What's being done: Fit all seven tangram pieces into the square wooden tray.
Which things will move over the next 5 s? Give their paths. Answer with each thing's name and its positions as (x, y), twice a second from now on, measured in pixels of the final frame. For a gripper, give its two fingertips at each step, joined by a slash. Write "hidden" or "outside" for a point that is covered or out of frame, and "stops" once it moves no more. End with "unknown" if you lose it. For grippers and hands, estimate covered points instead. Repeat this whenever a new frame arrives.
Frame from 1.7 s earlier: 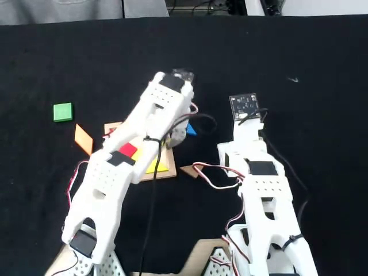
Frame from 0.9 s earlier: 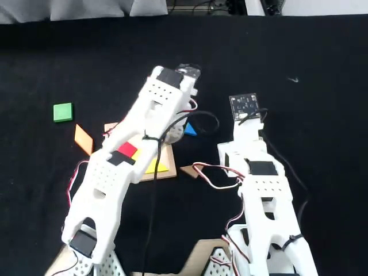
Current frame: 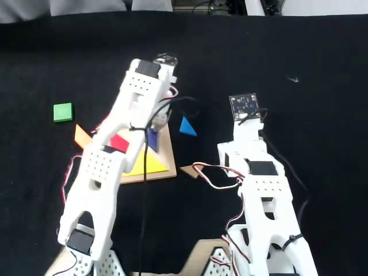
purple triangle: (151, 138) (153, 136) (156, 133) (156, 130) (155, 129) (156, 131) (157, 135) (158, 139) stops
square wooden tray: (140, 150) (140, 150) (140, 150) (140, 150) (140, 150) (140, 151) (139, 154) (139, 157) stops
yellow triangle: (141, 164) (141, 164) (141, 164) (141, 164) (141, 164) (141, 166) (140, 169) (138, 172) stops
left gripper: (147, 130)/(156, 132) (143, 134)/(151, 138) (141, 136)/(149, 141) (133, 127)/(146, 125) (90, 136)/(109, 129) (52, 163)/(68, 160) (51, 166)/(67, 161) (51, 168)/(66, 162) (47, 156)/(67, 150) (42, 141)/(67, 134) (46, 140)/(76, 133)
right gripper: (242, 164)/(233, 165) (240, 164)/(231, 165) (239, 164)/(230, 166) (239, 164)/(230, 166) (224, 155)/(215, 158) (197, 139)/(188, 143) (189, 133)/(180, 137) (180, 126)/(171, 130) (191, 135)/(182, 139) (206, 148)/(197, 152) (212, 158)/(203, 162)

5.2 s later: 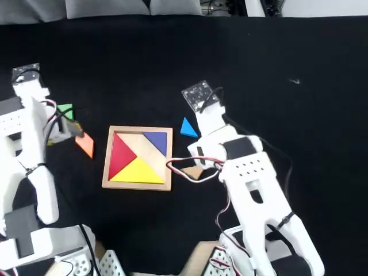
orange parallelogram: (84, 141) (84, 142) (83, 144) (85, 144) (84, 144) (85, 144) (85, 144) hidden hidden (149, 117) (149, 117)
left gripper: (49, 144)/(82, 136) (68, 158)/(90, 133) (75, 154)/(90, 137) (78, 150)/(95, 137) (72, 155)/(94, 129) (78, 154)/(96, 136) (85, 152)/(99, 140) (121, 145)/(134, 142) (156, 138)/(169, 144) (80, 138)/(95, 133) (55, 169)/(71, 159)
right gripper: (212, 161)/(203, 165) (212, 168)/(203, 172) (212, 170)/(203, 173) (212, 170)/(203, 173) (212, 170)/(203, 173) (212, 170)/(203, 173) (216, 169)/(208, 172) (241, 164)/(232, 165) (265, 159)/(256, 158) (227, 150)/(217, 151) (175, 130)/(160, 134)

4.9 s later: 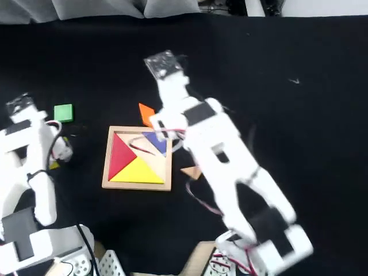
orange parallelogram: (149, 117) (149, 117) hidden (149, 119) (148, 110) (150, 114) (157, 138) (163, 159) (160, 162) stops
left gripper: (55, 167)/(70, 158) (53, 175)/(75, 160) (54, 175)/(83, 154) stops
right gripper: (179, 133)/(166, 137) (155, 119)/(134, 121) (151, 118)/(134, 121) (152, 117)/(139, 120) (152, 106)/(140, 109) (153, 109)/(141, 113) (160, 132)/(147, 136) (165, 154)/(153, 159) (167, 155)/(154, 161) (188, 152)/(173, 158) (209, 149)/(192, 156)

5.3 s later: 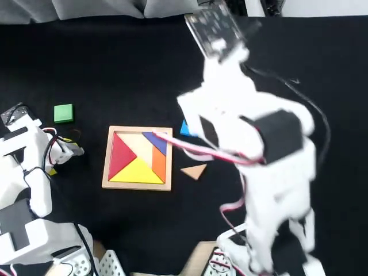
right gripper: (221, 148)/(203, 154) (192, 151)/(178, 156) (165, 153)/(155, 157) (157, 151)/(148, 155) (177, 141)/(167, 145) (191, 141)/(182, 148) (194, 152)/(186, 165) (197, 162)/(191, 181) (197, 166)/(193, 184) (190, 167)/(187, 177) (168, 151)/(161, 156)

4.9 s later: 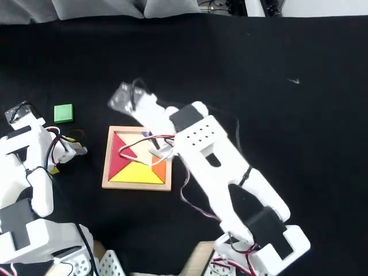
left gripper: (56, 173)/(86, 152) (56, 173)/(86, 152) (56, 173)/(86, 152) (56, 173)/(86, 152) (56, 173)/(86, 152) (56, 173)/(86, 152) (56, 173)/(86, 152) (54, 169)/(85, 148) (49, 146)/(83, 132) (44, 112)/(82, 109) (49, 113)/(84, 106)
right gripper: (171, 152)/(164, 158) (157, 145)/(147, 148) (153, 146)/(143, 149) (148, 146)/(139, 150) (146, 146)/(137, 150) (148, 147)/(139, 151) (149, 142)/(137, 146) (178, 133)/(164, 137) (204, 146)/(191, 150) (214, 174)/(204, 177) (214, 174)/(204, 177)

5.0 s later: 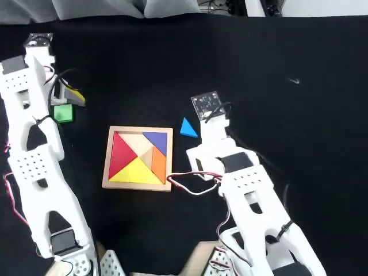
green square: (63, 113) (63, 113) (65, 114) (60, 117) (60, 117) (59, 120) (56, 121) (61, 126) (77, 136) (86, 135) (95, 134)
left gripper: (49, 113)/(84, 106) (53, 117)/(79, 113) (55, 117)/(78, 114) (51, 117)/(70, 117) (51, 117)/(70, 117) (50, 119)/(69, 121) (47, 119)/(63, 121) (53, 122)/(63, 125) (69, 130)/(78, 134) (80, 127)/(91, 131) (88, 125)/(101, 131)

